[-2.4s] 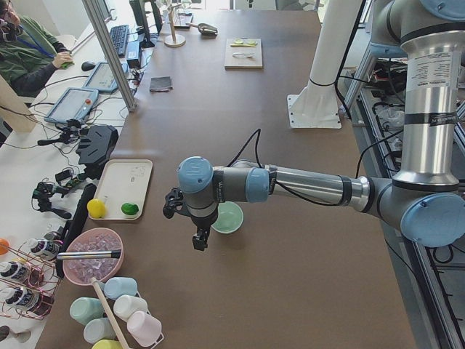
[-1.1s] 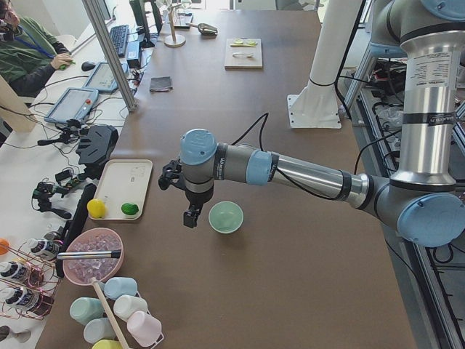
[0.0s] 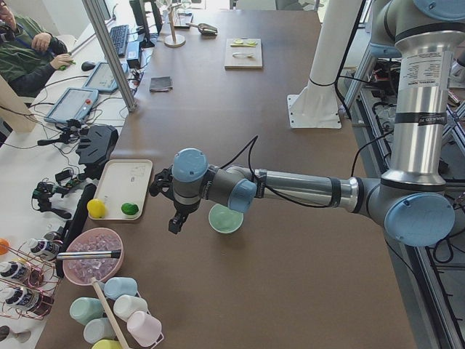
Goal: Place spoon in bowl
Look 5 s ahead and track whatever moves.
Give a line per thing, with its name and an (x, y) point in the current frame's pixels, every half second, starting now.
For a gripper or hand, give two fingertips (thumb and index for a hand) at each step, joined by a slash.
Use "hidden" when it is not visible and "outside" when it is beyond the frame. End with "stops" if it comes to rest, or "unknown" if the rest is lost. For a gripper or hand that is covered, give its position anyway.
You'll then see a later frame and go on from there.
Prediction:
light green bowl: (226, 217) (226, 217) hidden hidden hidden (219, 178) (217, 146) (215, 114) (224, 104) (228, 102) (228, 102)
hand on the right: (33, 43)/(33, 49) (25, 24)/(23, 20) (24, 21)/(22, 17) (27, 22)/(25, 17) (31, 23)/(31, 17) (29, 22)/(34, 17) (36, 17)/(38, 11) (44, 12)/(43, 5) (45, 9)/(42, 3) (44, 11)/(40, 5) (43, 14)/(40, 7)
robot's left gripper: (178, 229)/(192, 208) (198, 242)/(209, 221) (212, 244)/(222, 225) (219, 242)/(227, 228) (222, 236)/(225, 229) (212, 198)/(212, 197) (206, 153)/(206, 152) (211, 123)/(211, 122) (223, 112)/(223, 112) (224, 110)/(226, 103) (205, 126)/(209, 110)
robot's right gripper: (233, 6)/outside (234, 14)/(233, 8) (234, 15)/(233, 9) (234, 15)/(233, 9) (234, 15)/(233, 9) (235, 15)/(234, 9) (235, 15)/(234, 9) (234, 15)/(233, 9) (234, 15)/(233, 9) (234, 15)/(233, 10) (233, 21)/(234, 16)

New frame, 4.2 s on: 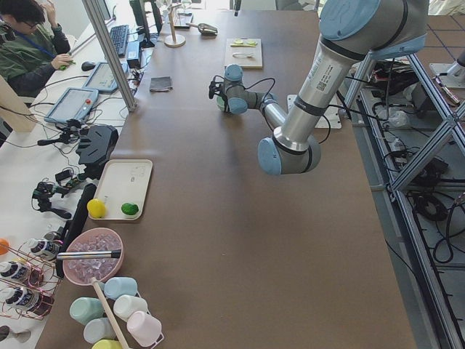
white spoon: (243, 55) (243, 55) (243, 55) (243, 55) (243, 55) (243, 55) (243, 54) (239, 61) (234, 74) (229, 88) (225, 96)
robot's left gripper: (225, 111)/(225, 110) (221, 111)/(223, 101) (197, 143)/(203, 126) (183, 185)/(194, 166) (182, 189)/(194, 169) (184, 191)/(196, 171) stops
robot's right gripper: (234, 15)/(233, 9) (234, 16)/(233, 10) (233, 25)/(234, 20) (236, 42)/(237, 36) (239, 54)/(241, 47) (240, 56)/(241, 52) (240, 55)/(241, 54) (234, 63)/(234, 62) (229, 81)/(229, 80) (225, 95)/(225, 95) (222, 97)/(225, 93)

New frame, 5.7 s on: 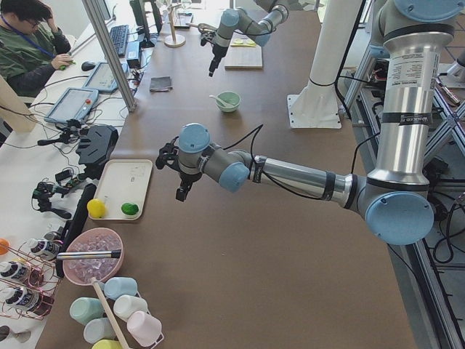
hand on the right: (45, 15)/(43, 6) (43, 13)/(39, 5) (42, 13)/(37, 5) (40, 14)/(37, 6) (38, 16)/(37, 8) (31, 17)/(29, 9) (20, 18)/(16, 10) (21, 20)/(16, 12) (23, 22)/(18, 14) stops
robot's left gripper: (183, 198)/(194, 177) (181, 228)/(194, 205) (192, 257)/(204, 231) (200, 254)/(212, 229) (208, 249)/(219, 223) stops
robot's right gripper: (210, 77)/(215, 69) (209, 47)/(209, 38) (220, 19)/(218, 12) (238, 5)/outside (242, 3)/outside stops

